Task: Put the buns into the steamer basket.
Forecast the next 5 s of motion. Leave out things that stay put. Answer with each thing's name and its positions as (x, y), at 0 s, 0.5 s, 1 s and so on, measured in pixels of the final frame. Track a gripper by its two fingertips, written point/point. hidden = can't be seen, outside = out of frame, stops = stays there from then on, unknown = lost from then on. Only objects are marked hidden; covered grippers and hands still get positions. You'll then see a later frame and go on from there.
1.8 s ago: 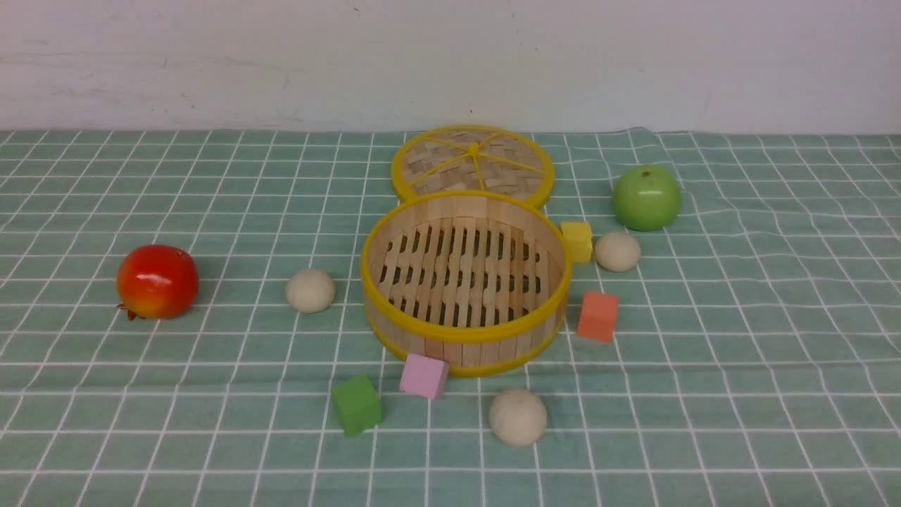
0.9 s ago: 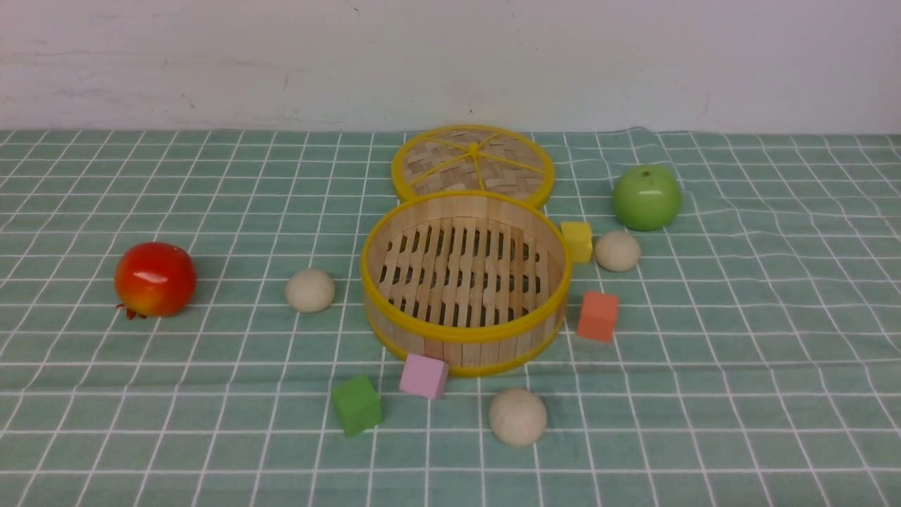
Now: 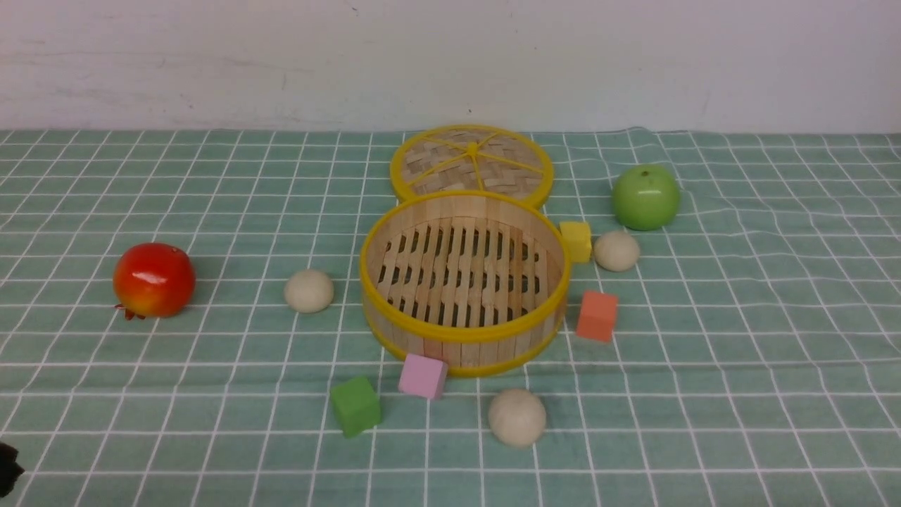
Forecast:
cream round bun: (310, 290) (310, 290) (310, 290) (310, 290) (310, 290) (310, 290) (310, 290) (316, 285) (350, 260) (383, 235) (412, 231)
robot's left gripper: outside (96, 433)/(96, 433) (284, 311)/(284, 311) (285, 277)/(285, 277) (297, 269)/(320, 268) (295, 276)/(316, 277) (300, 265)/(300, 265) (298, 258)/(305, 259) (297, 275)/(324, 275) (307, 272)/(308, 273) (416, 208)/(416, 208)

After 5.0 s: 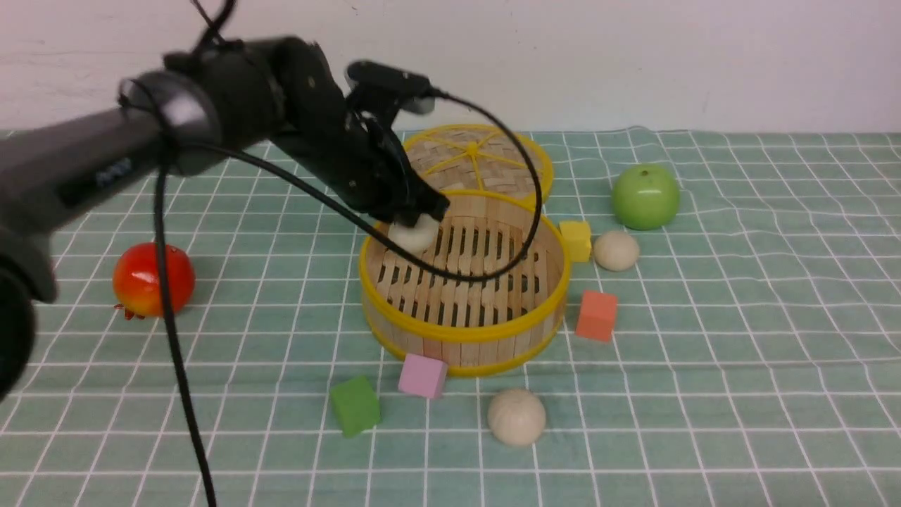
cream round bun: (412, 231) (407, 262) stops
cream round bun: (517, 417) (517, 417) (517, 417) (517, 417) (517, 417) (517, 417) (517, 417) (517, 417) (517, 417) (518, 415) (510, 368)
robot's left gripper: (416, 208)/(416, 208) (388, 227)/(420, 237) (306, 31)/(306, 31) (124, 354)/(124, 354) (91, 421)/(91, 421) stops
robot's right gripper: outside outside outside outside outside outside (842, 466)/(858, 462) (584, 411)/(597, 404) (499, 394)/(528, 378) (499, 414)/(527, 397) (513, 373)/(515, 371)

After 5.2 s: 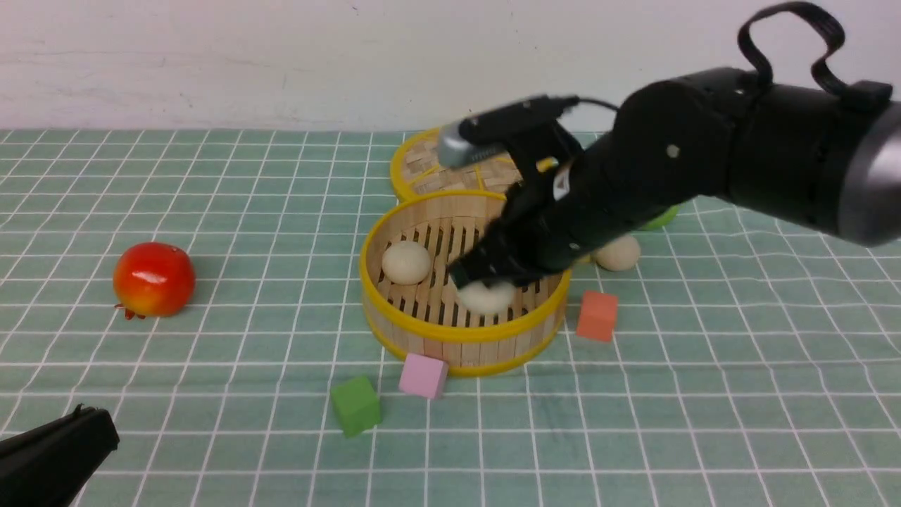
cream round bun: (486, 290) (465, 296) stops
cream round bun: (617, 251) (617, 251) (617, 251) (617, 251) (618, 250) (620, 249) (631, 234) (537, 198) (487, 241) (480, 254) (480, 254)
robot's right gripper: (481, 273)/(484, 272) (450, 289)/(471, 281) (560, 218)/(611, 189) (616, 235)/(666, 227) (606, 239)/(642, 235) (619, 240)/(626, 238) (628, 215)/(630, 215) (534, 153)/(536, 153) (470, 239)/(488, 230) (549, 199)/(594, 177) (803, 349)/(803, 349)

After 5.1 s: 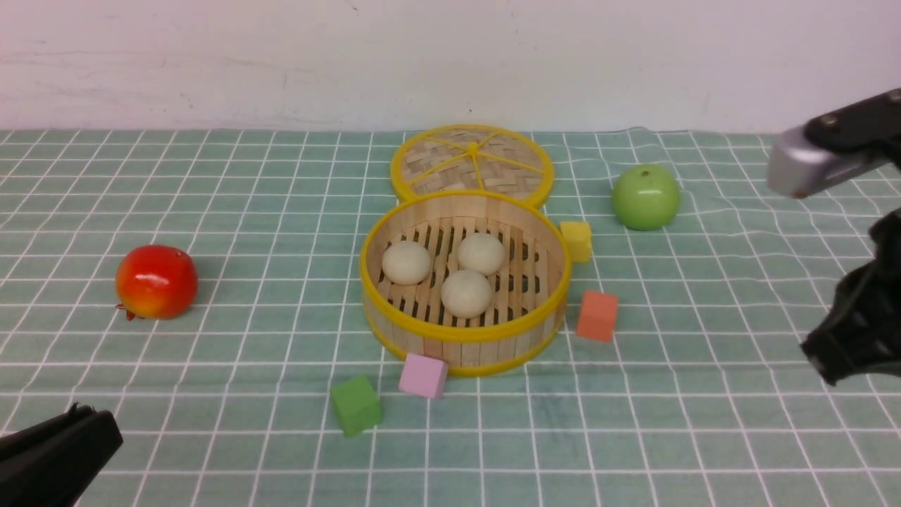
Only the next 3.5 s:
robot's left gripper: (86, 422)/(99, 424) (85, 421)/(100, 425) (85, 422)/(101, 425) (87, 427)/(105, 431) (86, 427)/(107, 432) outside outside outside
robot's right gripper: (816, 349)/(816, 349) outside outside outside stops

